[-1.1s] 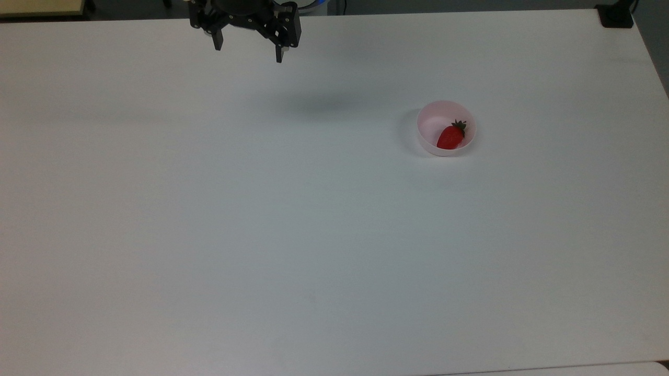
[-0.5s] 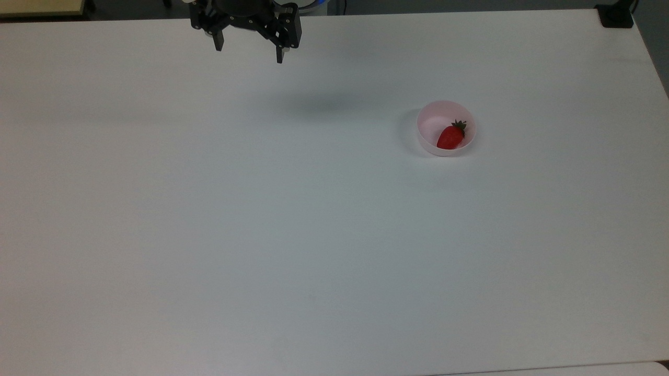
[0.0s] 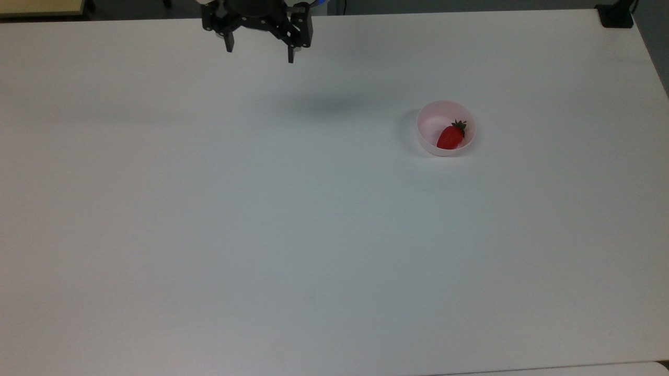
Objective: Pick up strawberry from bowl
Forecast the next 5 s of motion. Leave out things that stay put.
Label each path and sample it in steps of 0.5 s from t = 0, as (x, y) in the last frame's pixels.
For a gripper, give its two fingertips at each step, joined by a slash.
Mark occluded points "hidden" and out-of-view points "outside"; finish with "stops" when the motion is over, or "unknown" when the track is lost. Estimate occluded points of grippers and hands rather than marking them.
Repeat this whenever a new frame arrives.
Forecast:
red strawberry: (452, 136) (452, 136) (452, 136) (452, 136) (452, 136) (452, 136) (448, 136) (447, 133) (435, 118) (353, 145) (301, 164)
gripper: (233, 56)/(290, 65) (318, 55)/(373, 62) (388, 83)/(437, 91) (424, 114)/(461, 125) (433, 124)/(466, 134) (434, 132)/(467, 144) (433, 139)/(458, 148) (438, 139)/(458, 146) (431, 119)/(452, 123) (336, 153)/(358, 152) (283, 177)/(306, 176)

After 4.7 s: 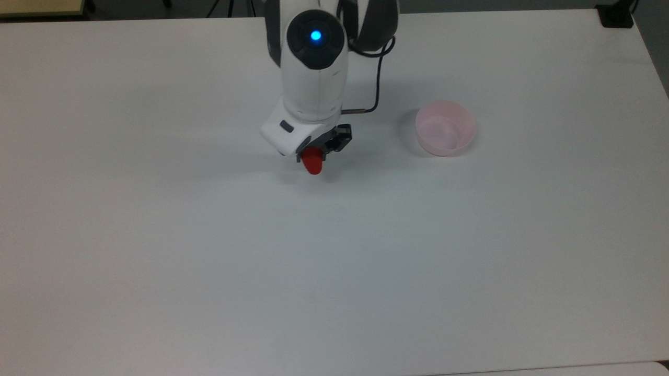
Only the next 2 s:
red strawberry: (313, 159) (291, 169) (300, 156) stops
gripper: (299, 167)/(321, 165) (277, 179)/(307, 177) (268, 173)/(313, 170) (230, 90)/(287, 98) (232, 39)/(289, 49)

